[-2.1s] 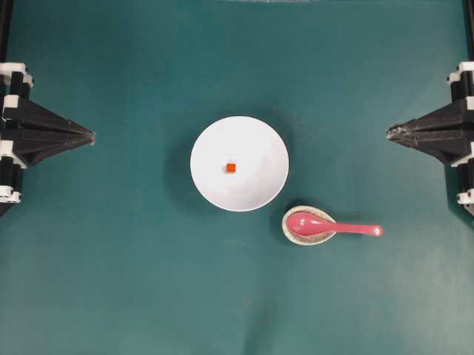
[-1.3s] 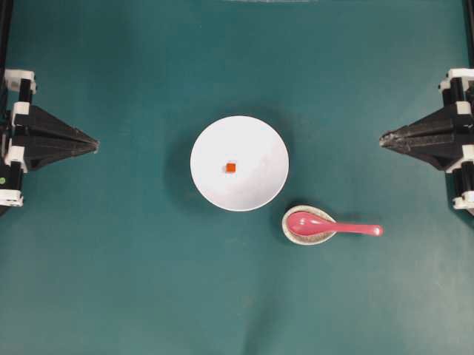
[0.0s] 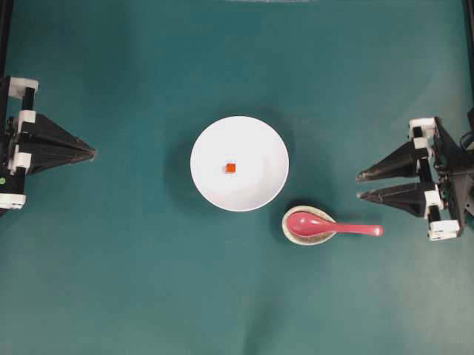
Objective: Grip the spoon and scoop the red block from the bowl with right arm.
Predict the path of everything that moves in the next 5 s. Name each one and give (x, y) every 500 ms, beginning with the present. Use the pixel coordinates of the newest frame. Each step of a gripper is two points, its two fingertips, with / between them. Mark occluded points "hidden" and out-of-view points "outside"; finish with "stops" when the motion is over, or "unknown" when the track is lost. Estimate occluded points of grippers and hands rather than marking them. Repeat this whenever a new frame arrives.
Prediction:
robot's right gripper: (369, 205)/(362, 167) (372, 209)/(367, 173) (363, 229)/(363, 194) (361, 239)/(361, 203) (360, 244)/(360, 208) (359, 243)/(360, 208) (363, 245)/(363, 210) (363, 244)/(362, 209) (363, 243)/(362, 209) (363, 240)/(363, 212) (363, 240)/(363, 213)

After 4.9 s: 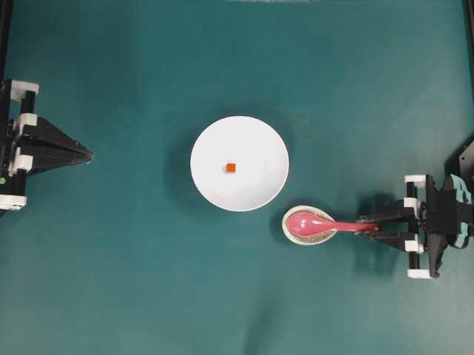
pink-red soup spoon: (330, 225) (331, 229) (325, 208) (318, 185) (312, 161) (301, 162) (290, 164) (276, 163) (274, 155) (270, 153) (262, 165)
robot's right gripper: (363, 240)/(363, 213) (367, 242)/(365, 215) (369, 232)/(366, 203) (364, 198)/(361, 169) (355, 172)/(355, 143) (354, 165)/(352, 137) (336, 165)/(334, 138) (310, 161)/(309, 135) (300, 150)/(304, 125) (291, 149)/(297, 124) (281, 161)/(286, 137)

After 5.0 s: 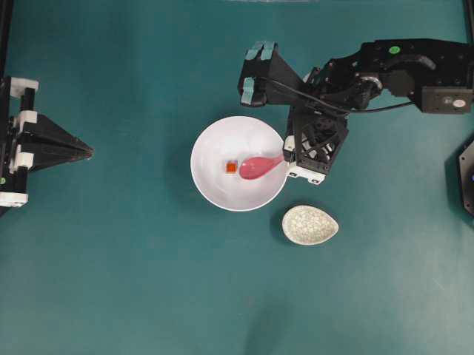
pink-red soup spoon: (263, 165) (255, 168) (241, 162) (234, 159) (228, 156) (235, 157) (237, 157) (242, 158) (249, 160) (252, 159) (251, 156)
small red block: (231, 168) (229, 168) (215, 160) (210, 157) (208, 157) (212, 158) (213, 156) (218, 157) (224, 159) (227, 157) (224, 154)
robot's right gripper: (281, 161)/(286, 137) (272, 163)/(277, 139) (258, 158)/(263, 133) (252, 156)/(259, 131) (247, 153)/(253, 129) (257, 157)/(263, 133) (260, 159)/(266, 135) (266, 162)/(272, 137) (277, 167)/(282, 142) (284, 167)/(289, 141) (283, 164)/(288, 138)

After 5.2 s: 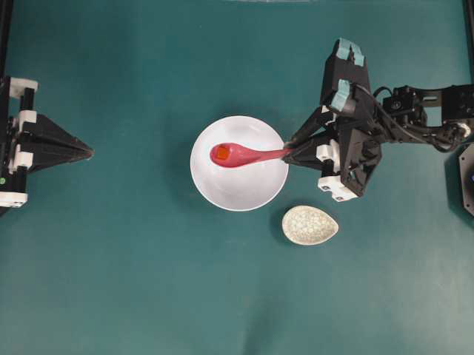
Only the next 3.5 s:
pink-red soup spoon: (250, 155) (252, 153) (255, 147) stops
small red block: (222, 153) (224, 151) (227, 145) stops
robot's right gripper: (283, 163)/(288, 137) (288, 163)/(292, 136) (293, 155)/(297, 127) stops

